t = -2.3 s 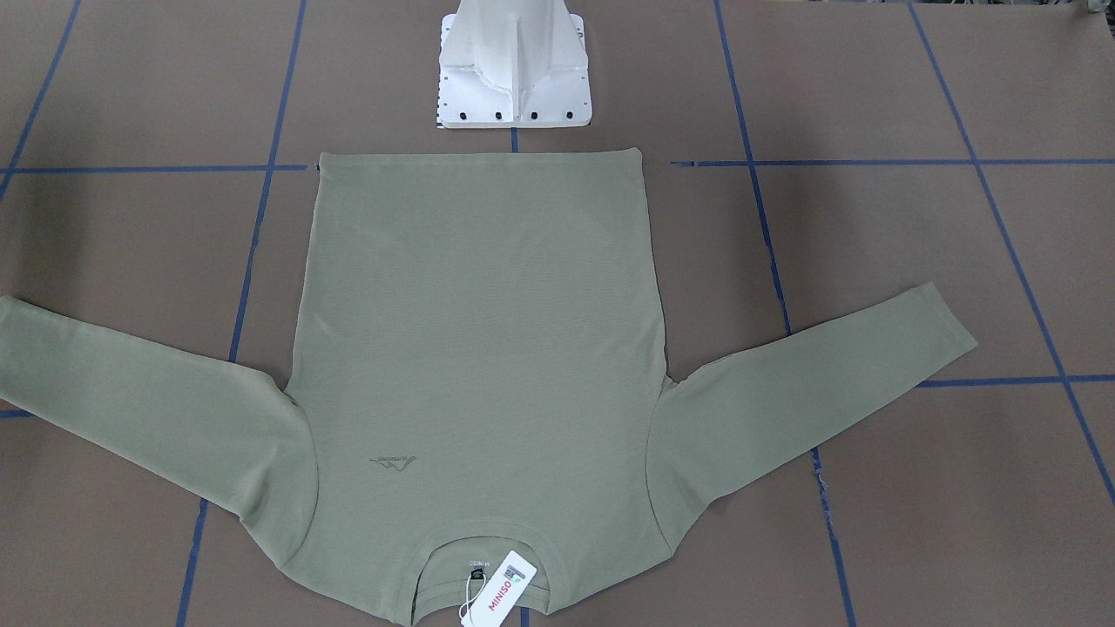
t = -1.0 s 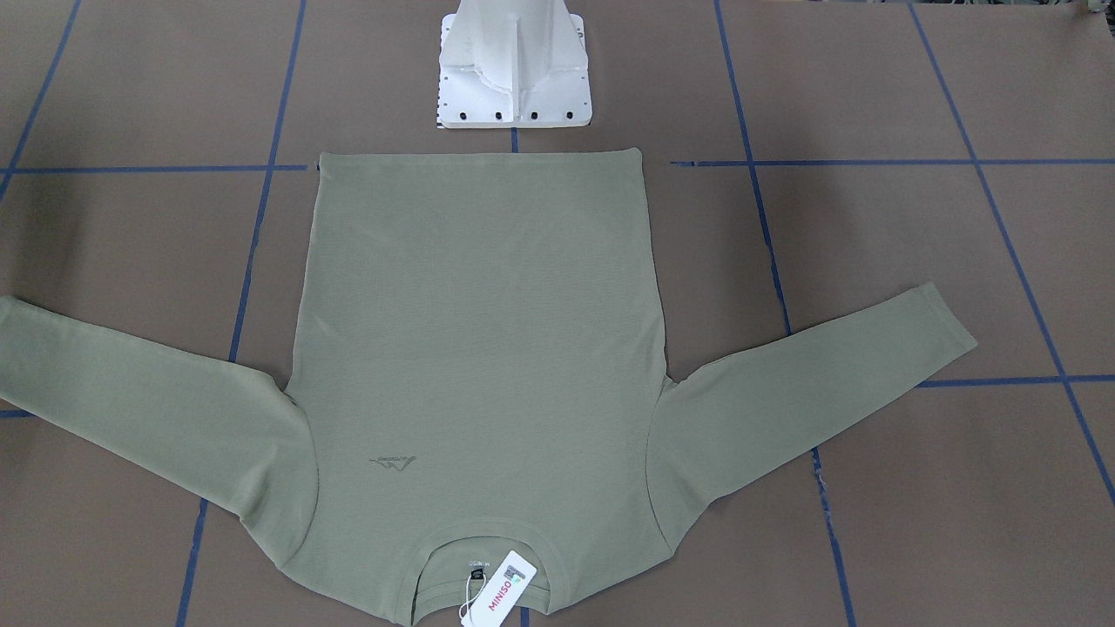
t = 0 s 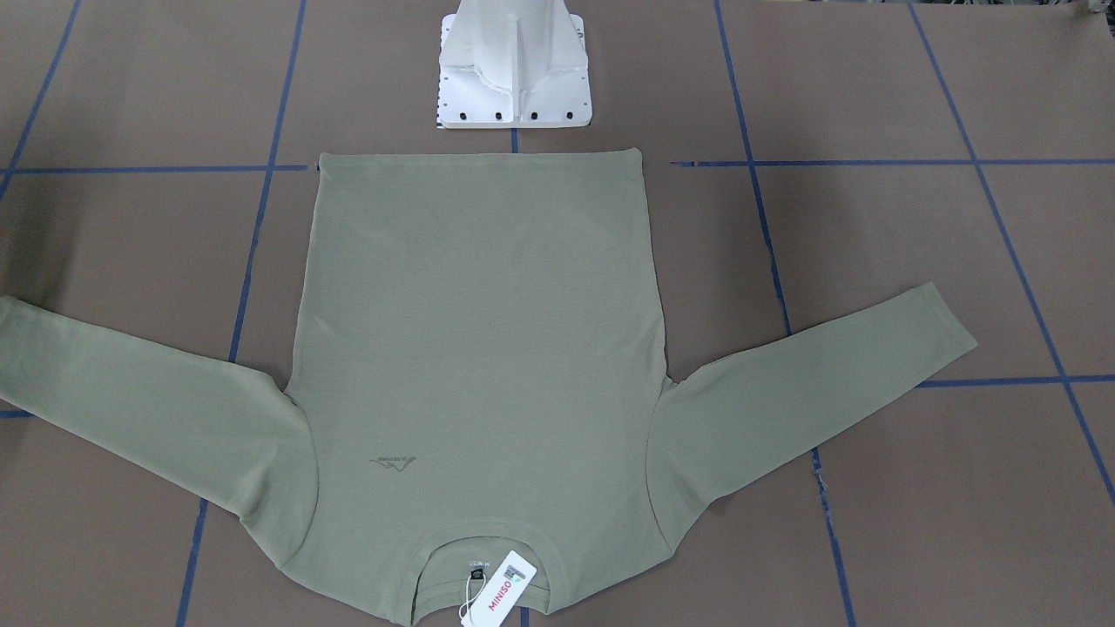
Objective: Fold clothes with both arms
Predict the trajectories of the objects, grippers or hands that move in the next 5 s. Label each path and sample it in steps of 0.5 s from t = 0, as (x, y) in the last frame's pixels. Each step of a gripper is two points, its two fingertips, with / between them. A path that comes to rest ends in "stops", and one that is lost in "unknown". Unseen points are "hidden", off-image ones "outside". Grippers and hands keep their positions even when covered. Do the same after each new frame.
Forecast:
green long-sleeve shirt: (481, 392) (481, 392) (481, 392) (481, 392) (481, 392) (481, 392) (493, 392) (509, 391) (525, 389) stops
robot's right gripper: outside outside outside outside outside outside (73, 345)/(72, 345) (354, 355)/(353, 354) (587, 332)/(586, 332) (665, 331)/(662, 330) (712, 333)/(665, 329)

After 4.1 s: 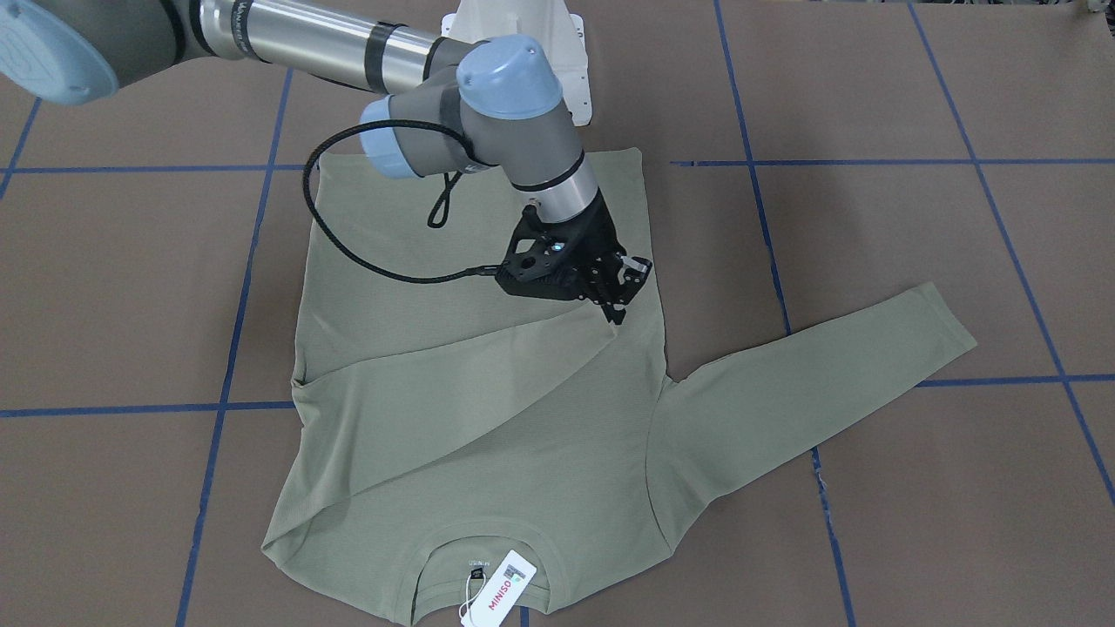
robot's left gripper: outside outside outside/(1098, 243) (1059, 300)/(1006, 295) (1016, 327)/(965, 323) (996, 334)/(949, 331) (987, 340)/(947, 337) (981, 340)/(949, 339) (980, 340)/(947, 338) (976, 340)/(947, 338) (954, 340)/(953, 340)
robot's right gripper: (617, 325)/(615, 325) (673, 333)/(668, 332) (722, 330)/(661, 326) (610, 332)/(544, 323) (387, 330)/(330, 318) (344, 329)/(288, 317) (342, 329)/(287, 316) (343, 327)/(288, 315) stops

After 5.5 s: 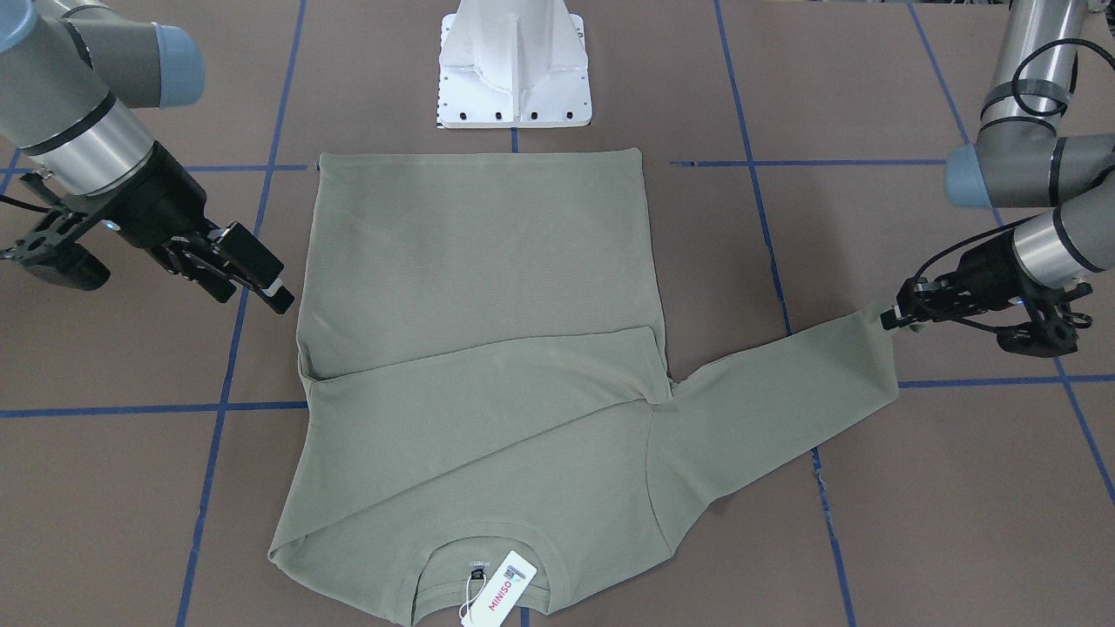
green long-sleeve shirt: (521, 390) (507, 389) (493, 389) (485, 388) stops
robot's left gripper: (887, 325)/(885, 324) (684, 327)/(682, 327) (472, 349)/(470, 349) (358, 347)/(356, 347) (317, 347)/(315, 347) (309, 352)/(271, 347) (390, 326)/(315, 317) (551, 274)/(491, 258) (625, 249)/(572, 235) (637, 245)/(584, 232) (638, 245)/(585, 232)
robot's right gripper: (289, 309)/(236, 299) (150, 315)/(93, 310) (64, 309)/(5, 306) (25, 305)/outside (25, 302)/outside (27, 301)/outside (101, 305)/(40, 301) (295, 263)/(244, 253) (360, 188)/(316, 176) (357, 164)/(315, 152) (349, 166)/(314, 155)

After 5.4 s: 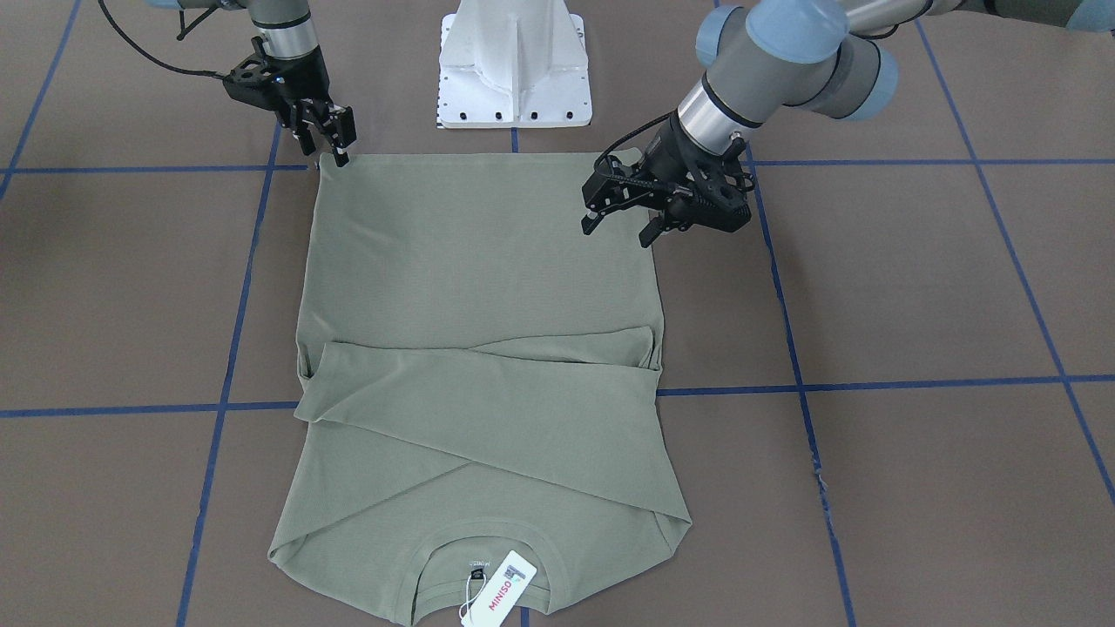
robot's left gripper: (638, 245)/(585, 232) (639, 245)/(585, 232) (638, 243)/(585, 231) (620, 231)/(569, 225) (611, 194)/(565, 196) (637, 158)/(597, 165) (646, 156)/(609, 165) (649, 154)/(615, 162) (642, 155)/(620, 161) (627, 148)/(626, 149) (641, 109)/(640, 109)
robot's right gripper: (344, 167)/(313, 157) (341, 168)/(313, 158) (333, 168)/(320, 163) (331, 161)/(330, 160) (331, 154)/(329, 153) (326, 153)/(325, 152) (325, 153)/(324, 153) (326, 153)/(325, 152) (326, 152)/(325, 151) (328, 149)/(327, 149) (336, 117)/(335, 116)

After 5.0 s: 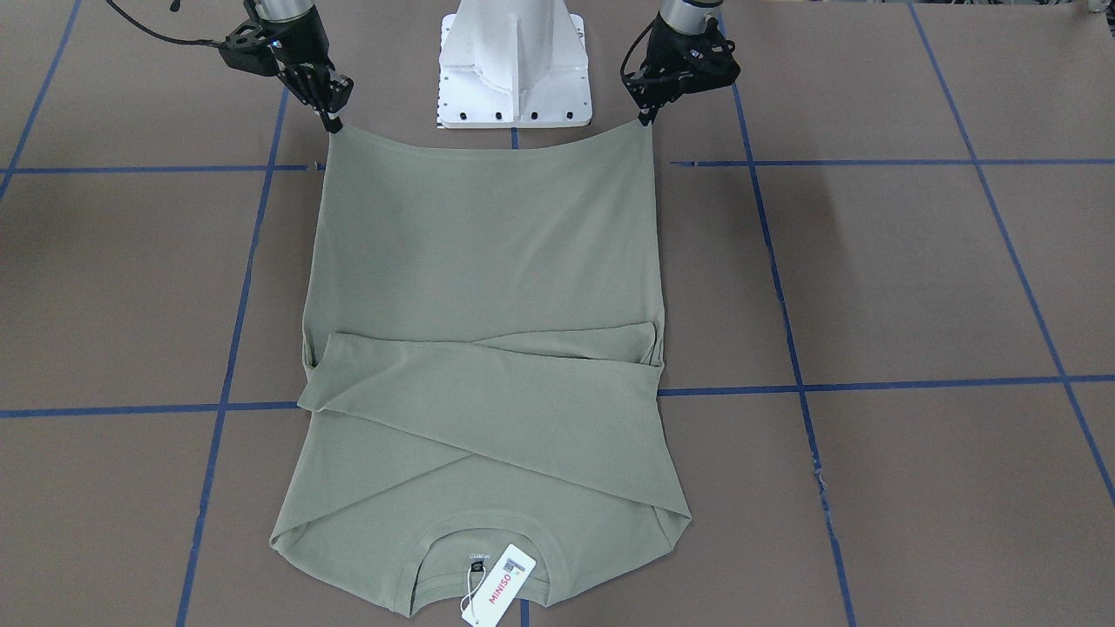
green long-sleeve shirt: (484, 373) (483, 376) (482, 378) (482, 387) (484, 402) (484, 411) stops
robot's left gripper: (642, 114)/(641, 114) (632, 78)/(631, 79) (629, 154)/(627, 154) (690, 289)/(688, 289) (698, 415)/(696, 416) (700, 466)/(698, 467) (696, 469)/(695, 470) (703, 466)/(680, 473) (700, 450)/(666, 458) (703, 427)/(670, 433) (704, 426)/(671, 432)
robot's right gripper: (337, 123)/(336, 123) (324, 78)/(322, 77) (302, 128)/(300, 128) (292, 277)/(290, 276) (277, 404)/(275, 403) (276, 471)/(274, 471) (273, 495)/(271, 494) (270, 501)/(267, 500) (298, 453)/(245, 439) (323, 338)/(275, 317) (334, 311)/(297, 288)

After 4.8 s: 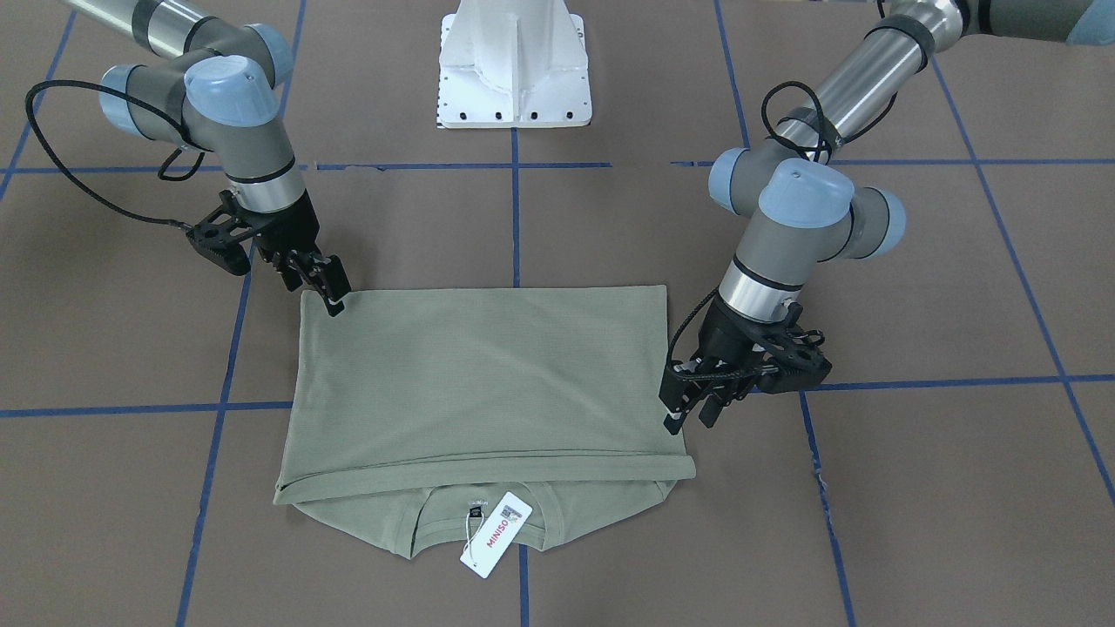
green long-sleeve shirt: (484, 415) (484, 415) (483, 415) (464, 379) (428, 312) (394, 247) (395, 246) (395, 246) (395, 246) (404, 251) (415, 259)
robot's left gripper: (703, 426)/(670, 432) (704, 426)/(671, 433) (711, 425)/(679, 432) (704, 418)/(671, 423) (694, 345)/(656, 346) (645, 265)/(610, 263) (616, 237)/(581, 241) (600, 232)/(566, 239) (589, 243)/(561, 250) (587, 250)/(566, 256) (586, 267)/(585, 267)
robot's right gripper: (336, 316)/(296, 292) (329, 306)/(300, 288) (317, 298)/(314, 297) (300, 255)/(299, 254) (309, 132)/(307, 132) (347, 37)/(335, 32) (361, 59)/(317, 40) (363, 174)/(321, 155) (360, 233)/(316, 215) stops

